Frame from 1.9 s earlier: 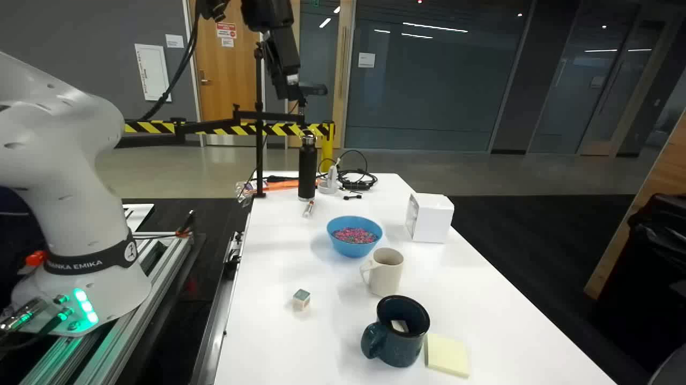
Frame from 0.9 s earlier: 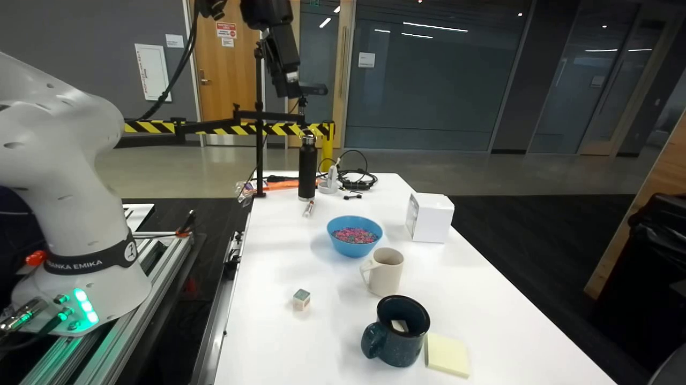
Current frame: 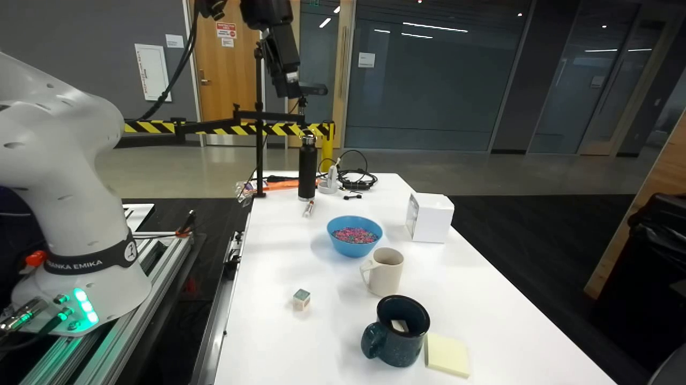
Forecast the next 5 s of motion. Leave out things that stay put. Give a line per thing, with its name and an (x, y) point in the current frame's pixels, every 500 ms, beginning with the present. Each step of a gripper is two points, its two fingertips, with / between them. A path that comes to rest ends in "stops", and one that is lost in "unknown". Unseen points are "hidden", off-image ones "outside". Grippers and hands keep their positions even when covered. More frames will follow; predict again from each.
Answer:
gripper: (295, 97)/(286, 98) (295, 97)/(286, 98) (295, 97)/(286, 98) (295, 97)/(286, 98) (297, 98)/(287, 98) (332, 90)/(319, 91) (363, 93)/(348, 93) (372, 104)/(357, 102) (363, 131)/(349, 126) (364, 138)/(353, 133) (378, 131)/(370, 126)

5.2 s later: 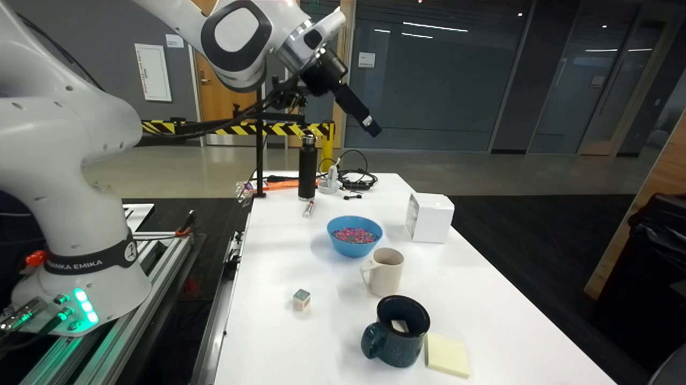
gripper: (378, 134)/(371, 129) (362, 154)/(356, 145) (368, 152)/(361, 141) stops

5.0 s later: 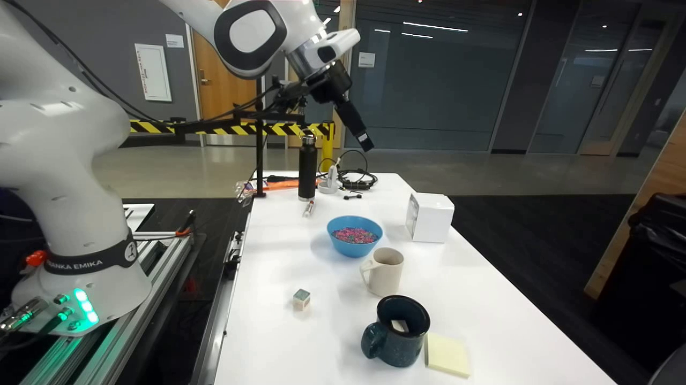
gripper: (370, 149)/(363, 138) (395, 130)/(384, 120) (421, 125)/(407, 119) (405, 145)/(391, 139) (400, 167)/(389, 160) (398, 173)/(387, 166) (390, 174)/(379, 159) (382, 190)/(373, 170) (381, 210)/(372, 190) (365, 230)/(357, 210) (359, 243)/(353, 223)

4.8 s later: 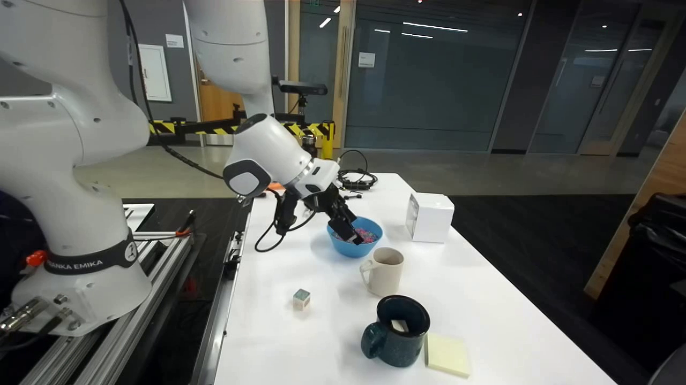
gripper: (360, 241)/(354, 221) (361, 241)/(355, 221) (364, 243)/(358, 222) (366, 246)/(361, 226) (367, 246)/(362, 226) (367, 249)/(362, 229) (357, 257)/(352, 237) (354, 261)/(351, 239) (354, 261)/(354, 238) (352, 262)/(352, 239) (350, 268)/(353, 245)

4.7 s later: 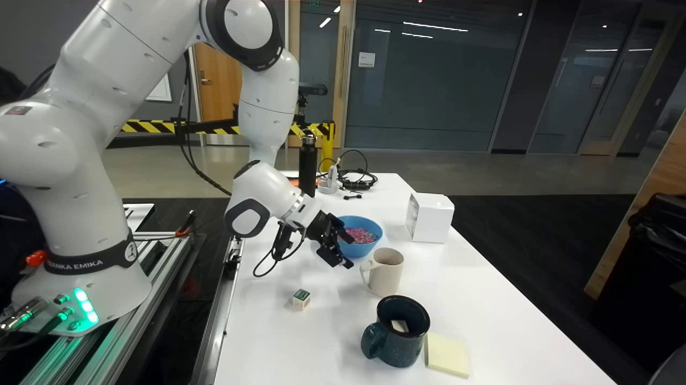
gripper: (351, 265)/(352, 242) (351, 268)/(354, 244) (360, 257)/(361, 235) (358, 260)/(359, 238) (345, 287)/(350, 263) (376, 272)/(372, 249) (384, 261)/(379, 238) (376, 266)/(373, 243) (362, 283)/(362, 258) (370, 290)/(370, 264) (379, 285)/(378, 271)

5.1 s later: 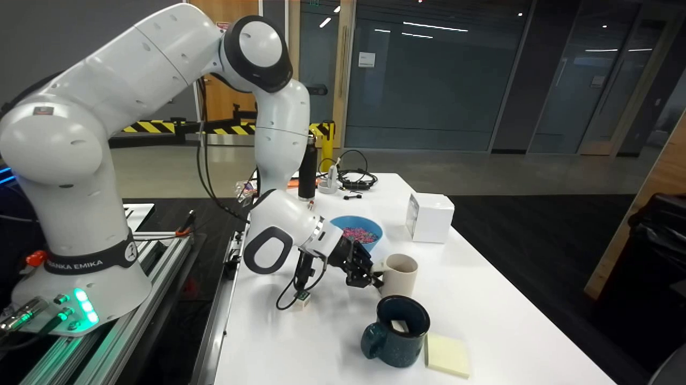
cream mug: (397, 278) (398, 273) (399, 267) (400, 259) (410, 216) (419, 180) (422, 169) (407, 164) (391, 158) (381, 156) (378, 158)
gripper: (380, 284)/(379, 274) (381, 282)/(380, 276) (381, 283)/(380, 277) (385, 264)/(383, 259) (396, 214)/(393, 210) (405, 185)/(403, 182) (408, 170)/(405, 167) (387, 168)/(385, 166) (373, 161)/(371, 159) (360, 157)/(360, 156) (361, 168)/(360, 167)

